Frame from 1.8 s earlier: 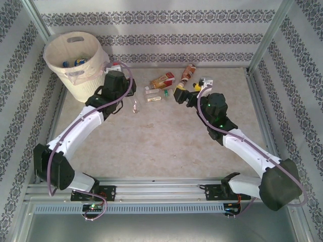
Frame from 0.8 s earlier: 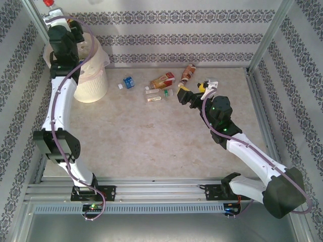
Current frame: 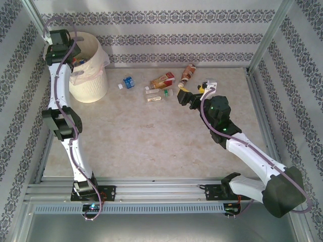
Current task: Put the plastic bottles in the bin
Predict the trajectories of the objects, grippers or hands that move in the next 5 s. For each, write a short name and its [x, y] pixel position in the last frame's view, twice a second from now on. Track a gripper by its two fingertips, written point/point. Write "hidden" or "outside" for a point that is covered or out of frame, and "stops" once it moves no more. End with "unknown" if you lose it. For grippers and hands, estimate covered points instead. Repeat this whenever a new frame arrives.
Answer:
clear bottle with green neck: [158, 95] [158, 95] [158, 95] [158, 95] [159, 95] [159, 96] [158, 96] [157, 95] [153, 89] [134, 69] [116, 48]
robot's left gripper: [54, 57]/[70, 47] [59, 50]/[75, 38] [99, 53]/[116, 46] [140, 72]/[154, 75] [148, 85]/[161, 92] [151, 98]/[163, 107] [149, 92]/[161, 101] [151, 98]/[159, 103] [151, 98]/[159, 102] [148, 86]/[157, 90] [118, 60]/[129, 61]
robot's right gripper: [181, 88]/[198, 87] [181, 89]/[197, 89] [186, 91]/[200, 96] [189, 91]/[202, 97] [192, 90]/[206, 96] [192, 91]/[206, 98] [193, 91]/[207, 98] [195, 91]/[209, 98] [189, 93]/[204, 97] [172, 93]/[188, 92] [166, 91]/[181, 87]

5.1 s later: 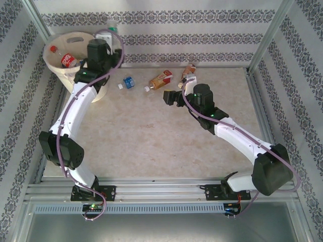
clear bottle with green neck: [112, 44] [85, 27] hidden hidden [76, 49] stops
water bottle with blue label: [129, 83] [129, 83] [129, 83] [129, 83] [129, 83] [129, 83] [129, 83] [129, 83] [129, 82] [129, 79] [126, 60]
robot's left gripper: [108, 52]/[119, 52] [79, 39]/[90, 35] [69, 52]/[84, 40] [78, 49]/[93, 38] [114, 55]/[132, 52] [127, 60]/[143, 65] [126, 71]/[139, 81] [126, 78]/[136, 88] [125, 80]/[134, 88] [126, 82]/[133, 88] [127, 57]/[137, 60]
robot's right gripper: [166, 91]/[181, 88] [166, 91]/[182, 88] [168, 90]/[184, 88] [168, 91]/[184, 89] [175, 90]/[191, 90] [181, 90]/[198, 91] [188, 93]/[205, 94] [189, 94]/[206, 96] [187, 95]/[204, 96] [186, 95]/[203, 95] [178, 90]/[195, 89]

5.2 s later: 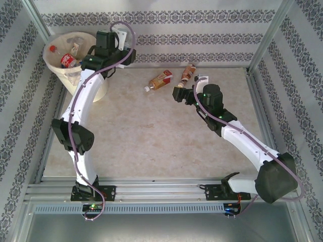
water bottle with blue label: [123, 49] [85, 34] hidden hidden [82, 54] stops
brown coffee bottle: [187, 75] [187, 75] [187, 75] [187, 75] [187, 75] [187, 75] [186, 76] [185, 77] [185, 78] [172, 78] [161, 83]
robot's left gripper: [120, 50]/[132, 53] [78, 39]/[91, 37] [73, 43]/[91, 39] [83, 40]/[101, 34] [119, 62]/[134, 57] [135, 73]/[151, 73] [133, 81]/[148, 81] [132, 80]/[147, 81] [136, 82]/[150, 81] [153, 85]/[161, 80] [158, 78]/[165, 73]
robot's right gripper: [176, 87]/[192, 86] [172, 87]/[188, 86] [173, 86]/[189, 86] [173, 86]/[189, 87] [176, 73]/[190, 79] [182, 71]/[193, 78] [182, 82]/[189, 86] [184, 84]/[188, 87] [182, 86]/[187, 88] [171, 92]/[175, 92] [160, 96]/[163, 96]

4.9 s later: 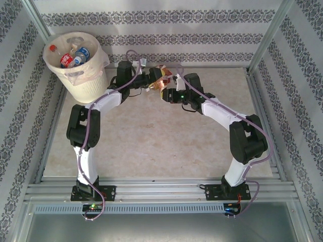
brown coffee bottle: [163, 82] [156, 87] [155, 88] [151, 87] [129, 66] [94, 53] [74, 45] hidden [68, 57] hidden hidden
robot's left gripper: [157, 79]/[164, 74] [160, 78]/[164, 75] [158, 79]/[163, 75] [152, 77]/[157, 74] [129, 56]/[136, 54] [77, 33]/[88, 30] [57, 40]/[67, 35] [59, 54]/[76, 44] [69, 49]/[84, 38] [71, 56]/[85, 45] [95, 47]/[112, 40]
robot's right gripper: [162, 95]/[166, 95] [158, 99]/[162, 99] [162, 94]/[174, 92] [179, 86]/[195, 84] [185, 80]/[202, 80] [183, 81]/[200, 80] [183, 81]/[200, 81] [183, 81]/[200, 82] stops

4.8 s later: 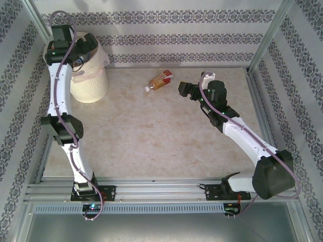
amber tea bottle with red label: [160, 81] [160, 81] [160, 81] [160, 81] [160, 79] [155, 80] [147, 83] [138, 81] [114, 50] [81, 37] [71, 46]
robot's left gripper: [78, 52]/[93, 42] [117, 49]/[135, 48] [145, 71]/[159, 76] [150, 76]/[162, 85] [153, 79]/[161, 86] [150, 82]/[157, 88] [140, 94]/[149, 98] [132, 86]/[142, 89] [107, 54]/[120, 54] [72, 45]/[85, 44] [57, 49]/[76, 43]
robot's right gripper: [182, 82]/[198, 84] [186, 84]/[202, 86] [192, 84]/[209, 87] [199, 85]/[216, 90] [203, 87]/[220, 93] [202, 88]/[219, 94] [193, 89]/[209, 94] [181, 86]/[197, 88] [176, 83]/[192, 86] stops

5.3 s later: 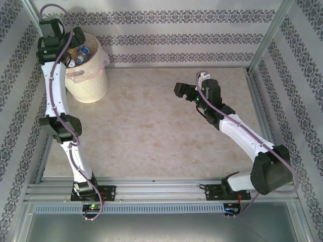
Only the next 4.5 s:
water bottle with blue label: [83, 53] [87, 52] [90, 51] stops
robot's left gripper: [59, 41]/[78, 34] [70, 58]/[85, 48] [68, 50]/[84, 40] [66, 51]/[82, 41] [82, 54]/[94, 44] [78, 53]/[91, 43] [77, 78]/[93, 70] [75, 119]/[92, 111] [91, 117]/[108, 115] [92, 115]/[110, 114]
robot's right gripper: [178, 84]/[193, 87] [178, 85]/[194, 87] [178, 85]/[194, 87] [181, 84]/[197, 87] [186, 82]/[202, 87] [187, 83]/[202, 87] [211, 86]/[228, 92] [232, 108]/[248, 117] [216, 106]/[232, 110] [208, 110]/[225, 110]

